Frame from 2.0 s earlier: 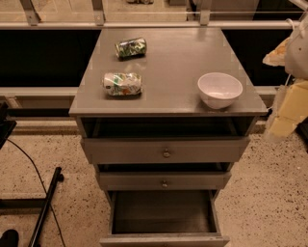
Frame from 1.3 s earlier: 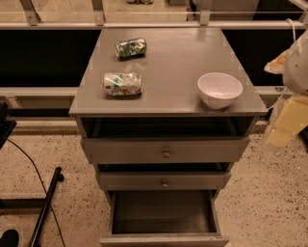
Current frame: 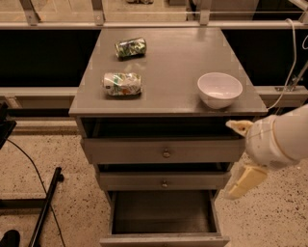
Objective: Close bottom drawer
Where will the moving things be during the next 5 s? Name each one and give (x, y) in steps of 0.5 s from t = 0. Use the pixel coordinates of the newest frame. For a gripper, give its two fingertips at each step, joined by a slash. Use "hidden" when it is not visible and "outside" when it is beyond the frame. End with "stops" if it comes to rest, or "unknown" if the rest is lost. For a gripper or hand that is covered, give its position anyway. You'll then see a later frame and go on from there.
robot gripper with yellow fingers: (226, 123)/(227, 197) (215, 132)/(212, 203) (211, 136)/(208, 206) (202, 144)/(195, 209) (187, 157)/(179, 216) (186, 162)/(178, 220) (184, 167)/(177, 225) (183, 186)/(179, 232) (182, 204)/(181, 239) (181, 219)/(182, 242) (179, 225)/(179, 237)

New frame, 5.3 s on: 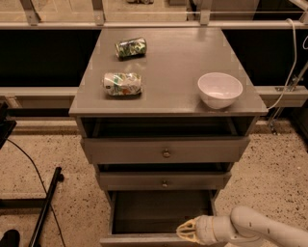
grey drawer with small knob: (164, 220) (164, 220) (164, 220) (164, 220) (164, 218) (164, 213) (164, 206) (163, 199) (163, 196) (163, 193) (163, 191)
robot gripper with yellow fingers: (177, 230)/(177, 233) (175, 241)/(176, 244) (175, 245)/(175, 245) (176, 245)/(177, 245) (179, 245)/(179, 245) (180, 235)/(180, 237) (180, 223)/(180, 226) (181, 216)/(181, 219) (179, 211)/(180, 214) (177, 208)/(177, 210) (176, 205)/(176, 208)

